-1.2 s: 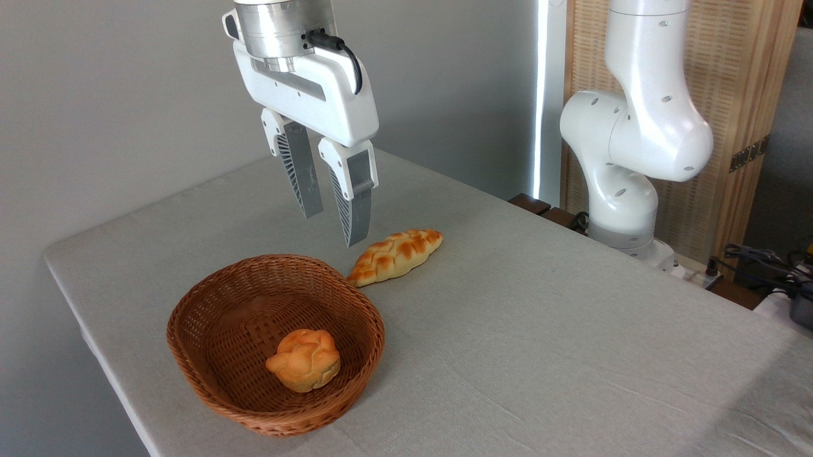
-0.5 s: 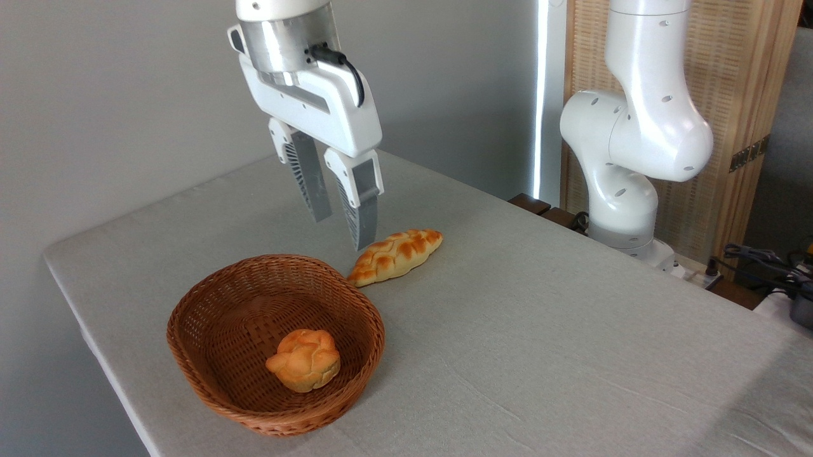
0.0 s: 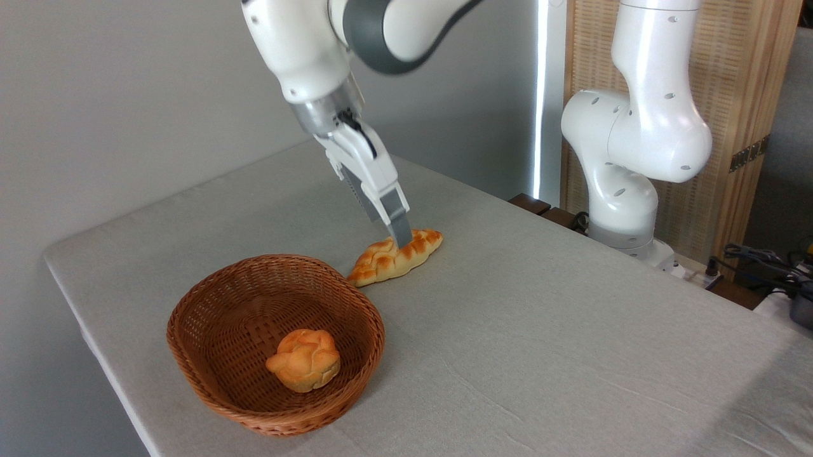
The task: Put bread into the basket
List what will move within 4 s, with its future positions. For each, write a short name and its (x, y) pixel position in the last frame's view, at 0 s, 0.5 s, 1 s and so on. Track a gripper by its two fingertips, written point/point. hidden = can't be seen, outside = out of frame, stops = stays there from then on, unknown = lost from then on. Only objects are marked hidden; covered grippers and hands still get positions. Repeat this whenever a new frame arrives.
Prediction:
long braided bread loaf: (395, 256) (395, 256) (394, 256) (374, 229) (331, 251) (282, 286) (255, 311) (260, 322) (265, 333)
robot gripper: (375, 220)/(405, 245) (377, 242)/(405, 268) (384, 249)/(400, 264) (365, 218)/(380, 233) (326, 230)/(340, 252) (282, 253)/(295, 282) (263, 258)/(280, 291) (283, 235)/(310, 267) (302, 213)/(340, 243)

